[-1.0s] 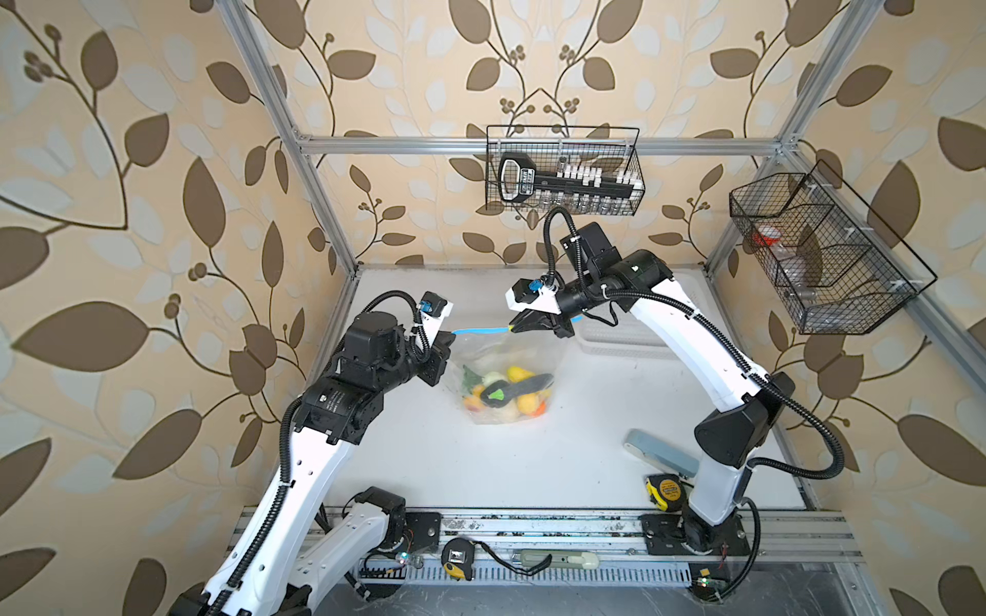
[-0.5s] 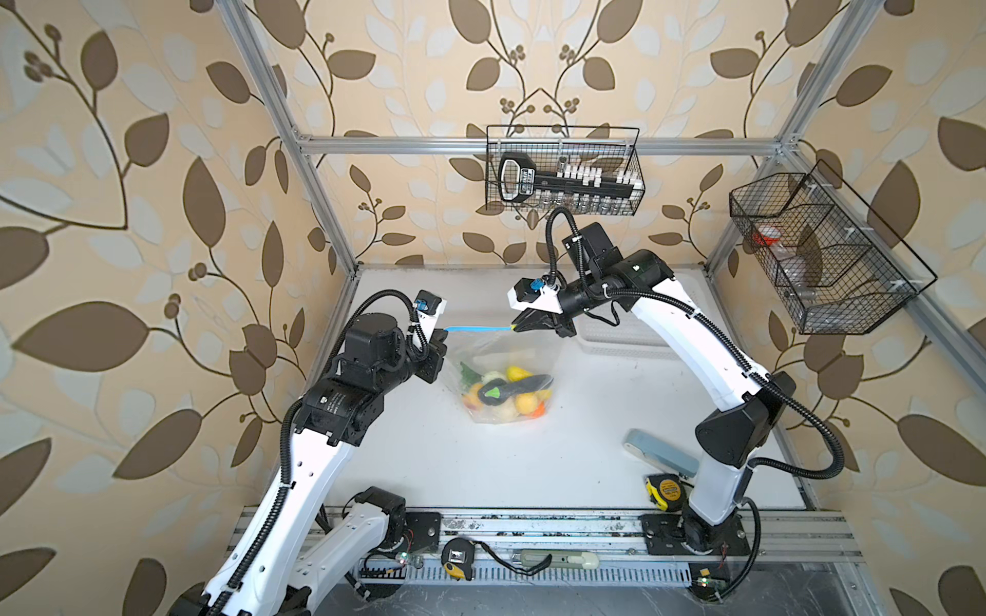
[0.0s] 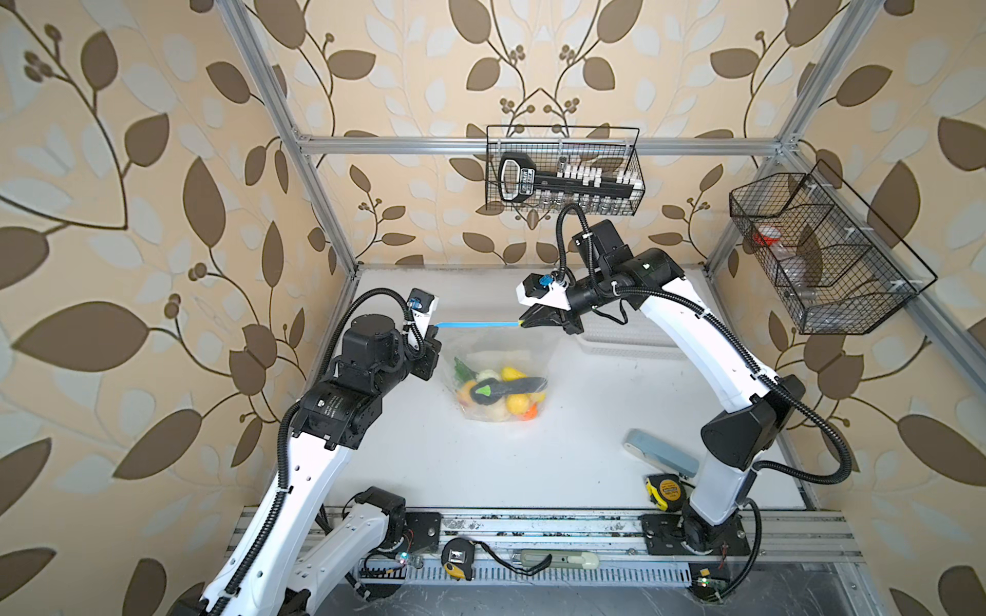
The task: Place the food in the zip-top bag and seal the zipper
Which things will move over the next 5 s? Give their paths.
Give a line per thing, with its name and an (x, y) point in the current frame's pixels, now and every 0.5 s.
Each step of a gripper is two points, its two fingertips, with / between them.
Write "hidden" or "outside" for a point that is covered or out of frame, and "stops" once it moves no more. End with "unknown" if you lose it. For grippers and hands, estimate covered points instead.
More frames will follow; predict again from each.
clear zip-top bag with blue zipper: (498, 370) (494, 366) (491, 364) (491, 362) (490, 360) (486, 366) (479, 392) (476, 418) (481, 417) (484, 393) (483, 371)
long dark eggplant: (516, 387) (511, 383) (510, 381) (510, 379) (510, 376) (509, 380) (501, 411) (501, 434) (501, 435) (494, 409) (491, 378)
orange fruit: (527, 408) (522, 406) (519, 405) (519, 402) (519, 397) (515, 400) (506, 434) (510, 455) (514, 465) (511, 449) (506, 421)
yellow lemon: (518, 403) (511, 400) (510, 400) (510, 397) (510, 393) (507, 396) (498, 428) (501, 450) (503, 455) (500, 432) (489, 394)
yellow-red peach: (470, 393) (464, 391) (462, 389) (462, 387) (463, 382) (460, 384) (448, 411) (454, 431) (453, 445) (454, 431) (451, 410)
elongated yellow fruit: (515, 377) (510, 376) (507, 374) (507, 371) (508, 368) (507, 372) (498, 400) (502, 421) (506, 432) (512, 423) (509, 400)
round cream vegetable: (495, 407) (490, 405) (487, 405) (487, 402) (487, 397) (484, 398) (472, 428) (476, 451) (481, 461) (481, 447) (478, 422)
white radish with green leaves: (479, 376) (474, 374) (471, 372) (471, 370) (472, 366) (469, 368) (460, 394) (463, 416) (463, 428) (464, 418) (466, 398)
dark round vegetable: (487, 391) (480, 389) (479, 388) (479, 387) (480, 383) (476, 386) (466, 414) (468, 437) (469, 443) (471, 419) (465, 388)
robot's left gripper: (433, 329)/(434, 329) (427, 325)/(428, 326) (424, 324)/(426, 324) (424, 324)/(425, 324) (424, 324)/(425, 324) (419, 326)/(420, 327) (408, 349)/(409, 350) (401, 383)/(402, 383) (414, 371)/(415, 371) (431, 331)/(432, 331) (443, 315)/(443, 315)
robot's right gripper: (523, 324)/(522, 321) (534, 319)/(534, 316) (543, 316)/(543, 313) (546, 315)/(546, 312) (547, 314)/(547, 311) (547, 321)/(547, 318) (545, 356)/(545, 353) (545, 385)/(544, 382) (540, 360)/(540, 359) (533, 326)/(533, 324) (531, 308)/(532, 305)

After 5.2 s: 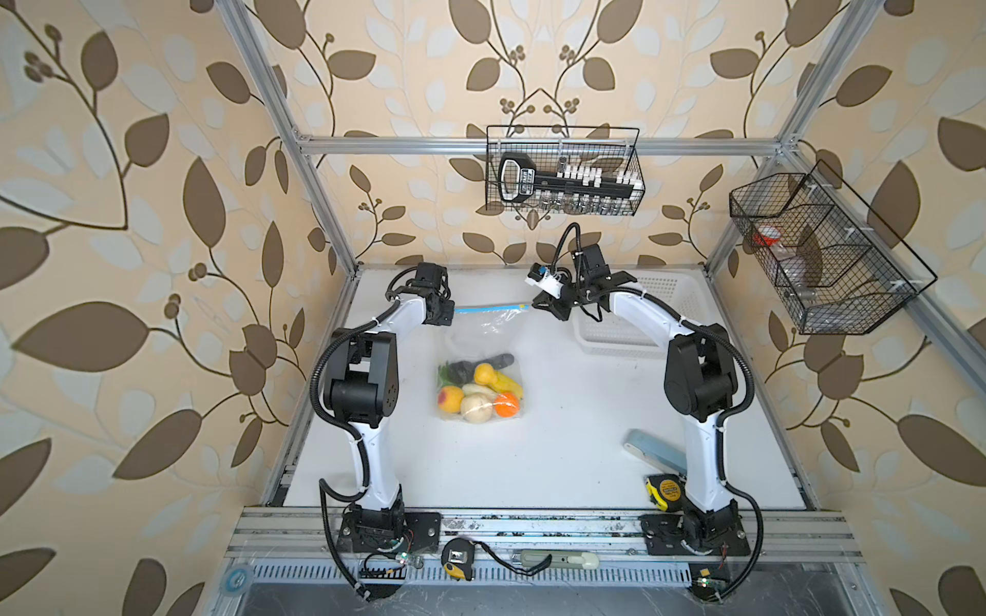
white plastic basket: (638, 310) (638, 310) (638, 310) (638, 310) (635, 306) (633, 300) (632, 293) (632, 285) stops
robot's left gripper: (439, 315)/(440, 315) (424, 311)/(455, 315) (410, 298)/(449, 296) (406, 353)/(446, 346) (406, 360)/(446, 354) (405, 362)/(445, 355) (396, 361)/(436, 353) (378, 377)/(417, 370) (386, 366)/(422, 361) stops
robot's right gripper: (533, 305)/(534, 301) (528, 300)/(532, 292) (557, 310)/(574, 300) (629, 355)/(655, 367) (627, 341)/(647, 357) (620, 315)/(639, 330) (620, 313)/(645, 322) (637, 352)/(672, 350) (642, 364)/(678, 363) stops

